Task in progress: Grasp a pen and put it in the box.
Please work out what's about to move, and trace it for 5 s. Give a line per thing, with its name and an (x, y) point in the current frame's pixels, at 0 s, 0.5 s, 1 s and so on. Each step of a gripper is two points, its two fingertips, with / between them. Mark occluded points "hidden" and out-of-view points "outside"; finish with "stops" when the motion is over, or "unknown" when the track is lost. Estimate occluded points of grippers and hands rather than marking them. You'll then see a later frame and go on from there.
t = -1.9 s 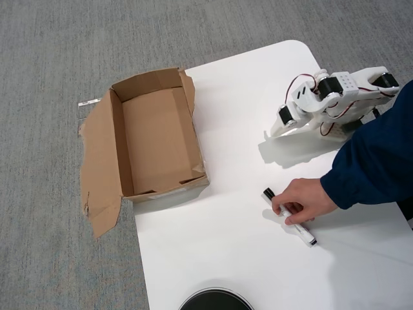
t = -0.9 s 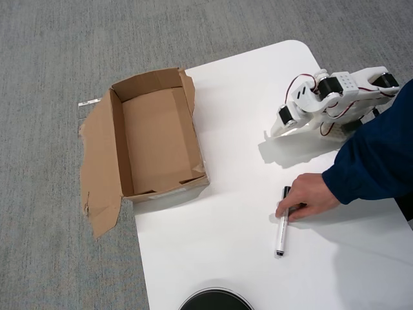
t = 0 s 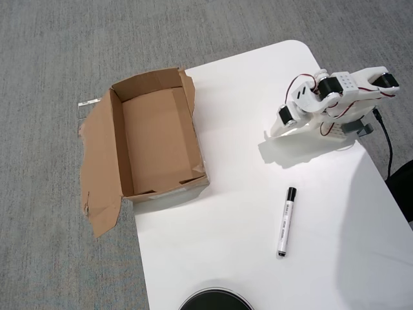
gripper: (270, 134)/(270, 134) (270, 134)/(270, 134) (270, 134)/(270, 134) (270, 134)/(270, 134) (270, 134)/(270, 134) (270, 134)/(270, 134) (268, 131)/(267, 131) (270, 130)/(270, 130) (287, 148)/(287, 147) (303, 160)/(302, 160) (308, 165)/(307, 165)

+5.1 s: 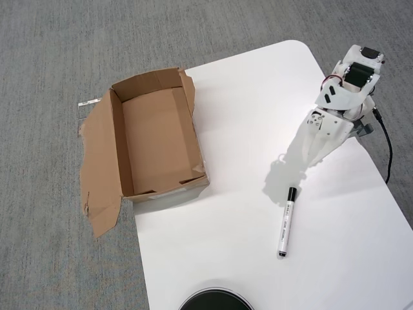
gripper: (307, 167)/(306, 167) (302, 186)/(295, 182) (299, 187)/(279, 176) (305, 189)/(285, 179) (303, 205)/(282, 195) (306, 206)/(285, 197) (305, 203)/(285, 194) (304, 205)/(284, 196) (301, 217)/(281, 208) (300, 217)/(296, 215) (301, 217)/(297, 215)

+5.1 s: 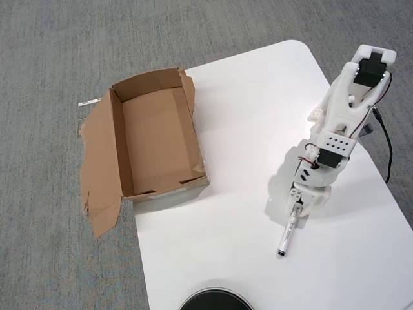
white marker pen with black cap: (292, 223) (285, 237) (230, 212) (172, 138) (149, 98) (143, 116) (139, 130) (142, 134) (149, 138) stops
gripper: (301, 217)/(297, 216) (294, 233)/(289, 231) (227, 200)/(222, 196) (181, 133)/(178, 128) (158, 99)/(157, 94) (148, 121)/(146, 117) (153, 135)/(151, 131) (153, 135)/(151, 131) (152, 136)/(146, 115) (147, 126)/(141, 104) (145, 93)/(139, 64)

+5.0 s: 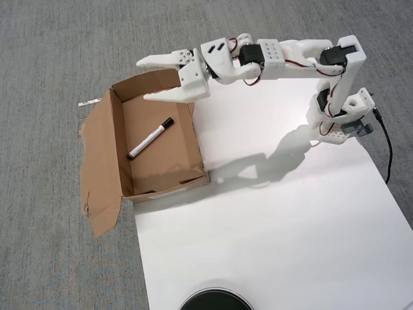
gripper: (145, 93)/(139, 64) (182, 74)/(176, 43) (221, 83)/(215, 56) (242, 97)/(237, 72) (241, 112)/(235, 90) (240, 122)/(234, 102) stops

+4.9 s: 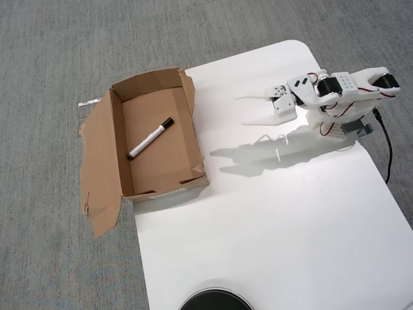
gripper: (240, 123)/(234, 102) (240, 123)/(234, 102) (240, 123)/(234, 102) (240, 122)/(235, 105) (239, 118)/(241, 124) (239, 117)/(242, 127) (242, 123)/(242, 123) (246, 127)/(247, 128) (272, 134)/(273, 134) stops

